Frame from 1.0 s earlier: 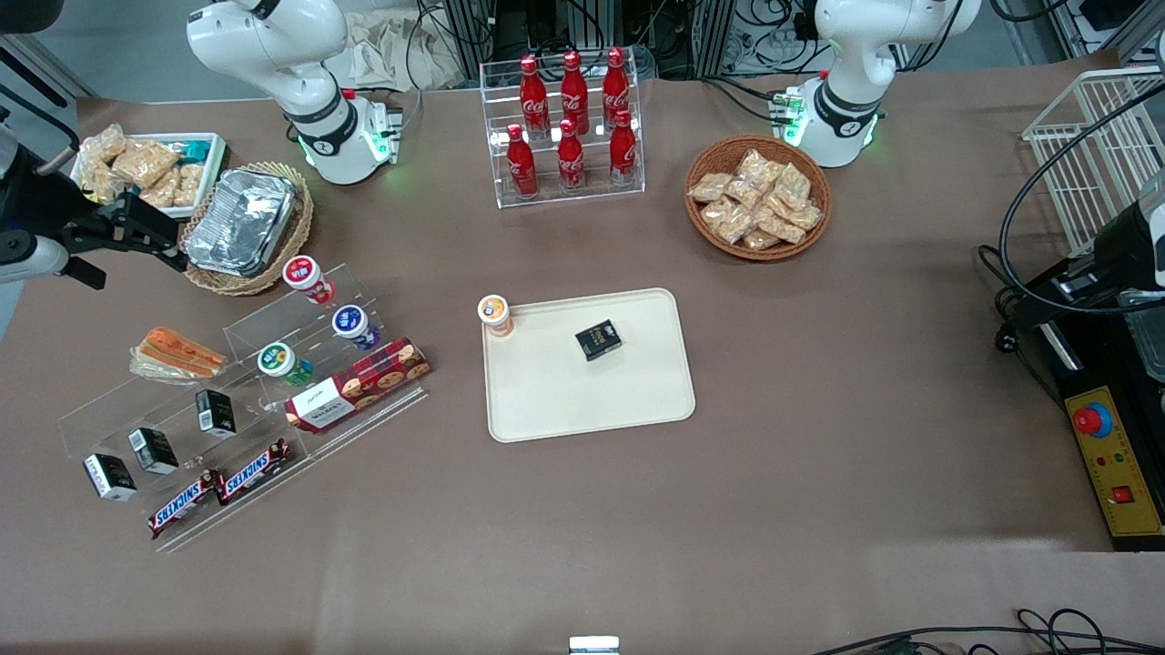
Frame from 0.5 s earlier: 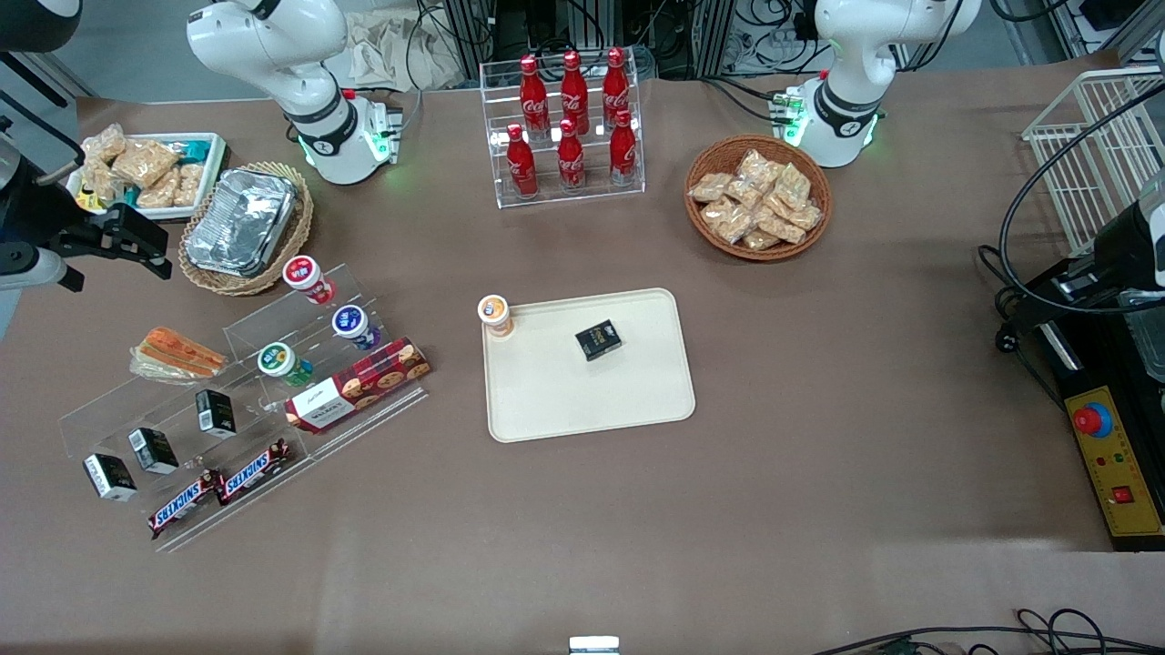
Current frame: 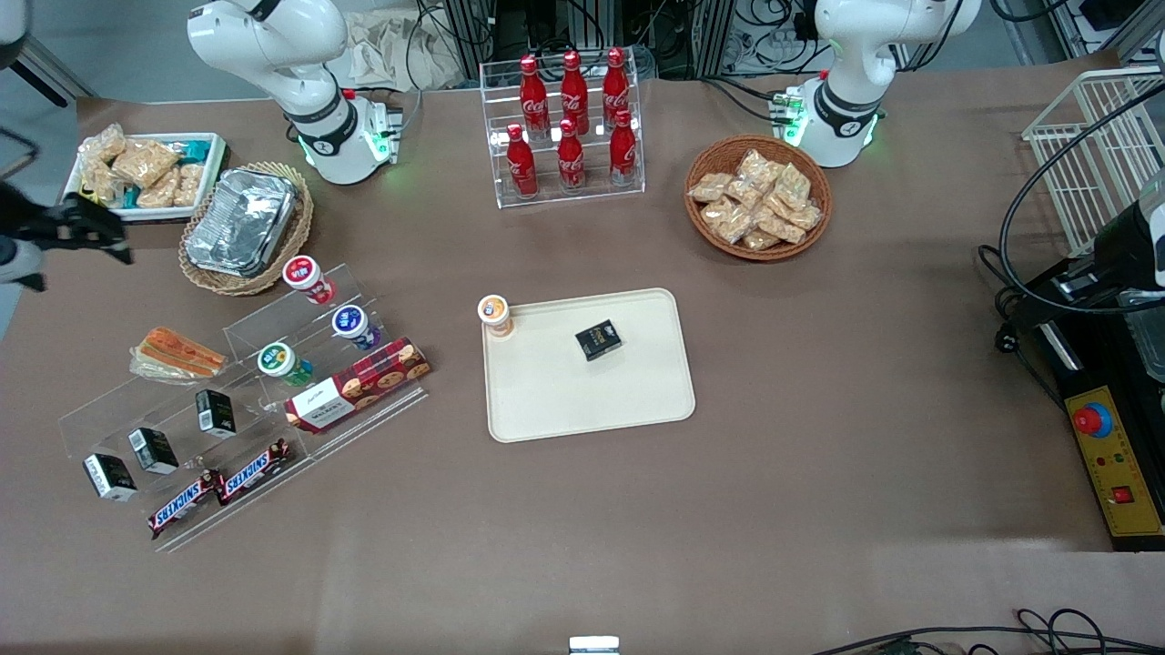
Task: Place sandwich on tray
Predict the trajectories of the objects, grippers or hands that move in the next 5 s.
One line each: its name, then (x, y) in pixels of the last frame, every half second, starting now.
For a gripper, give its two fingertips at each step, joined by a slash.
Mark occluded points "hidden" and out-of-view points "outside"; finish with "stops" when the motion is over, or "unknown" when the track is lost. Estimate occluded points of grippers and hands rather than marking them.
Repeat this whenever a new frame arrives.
wrapped sandwich: (177, 355) (177, 355) (177, 355) (177, 355) (177, 355) (177, 355) (255, 340) (350, 322) (462, 344) (523, 383) (553, 402)
black gripper: (131, 260)/(124, 233) (78, 295)/(64, 270) (100, 326)/(99, 293) (125, 357)/(138, 316) (146, 375)/(167, 330) (152, 374)/(167, 336) (234, 358)/(246, 323) (331, 339)/(342, 308) (454, 358)/(465, 332) (520, 394)/(529, 371) (551, 413)/(557, 389)

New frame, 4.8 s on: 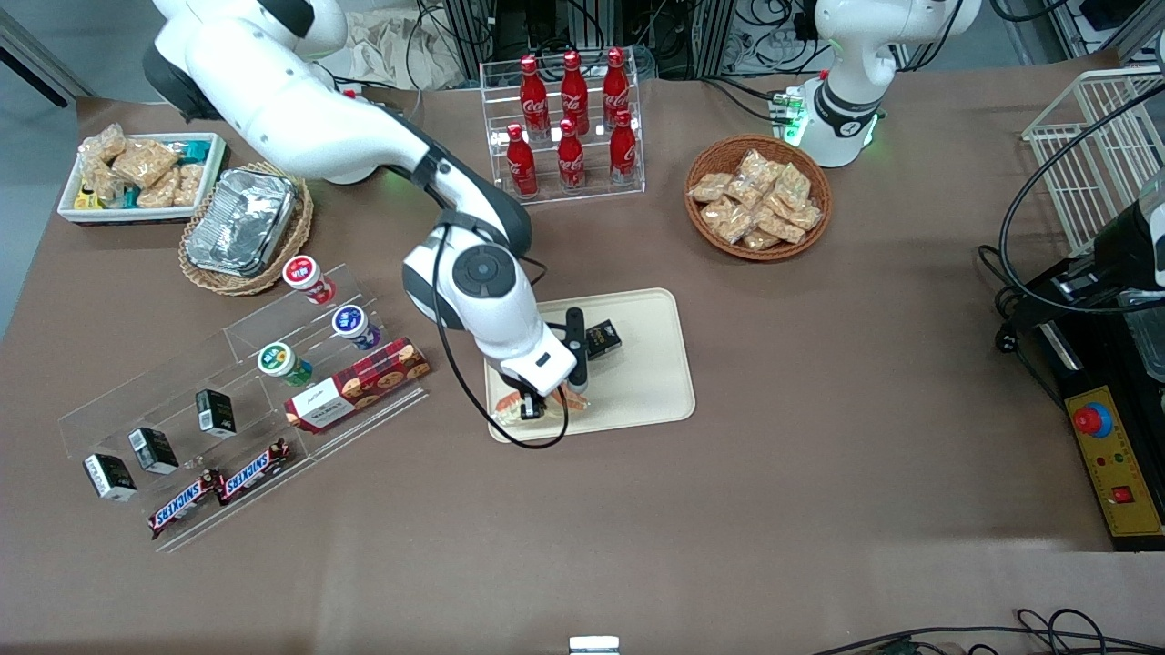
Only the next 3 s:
wrapped sandwich: (542, 402) (567, 402) (589, 389) stops
black gripper: (541, 413)/(548, 389) (565, 413)/(571, 389) (586, 400)/(591, 376) (587, 402)/(592, 373) (551, 414)/(561, 381) (457, 405)/(475, 375) (382, 378)/(404, 353)

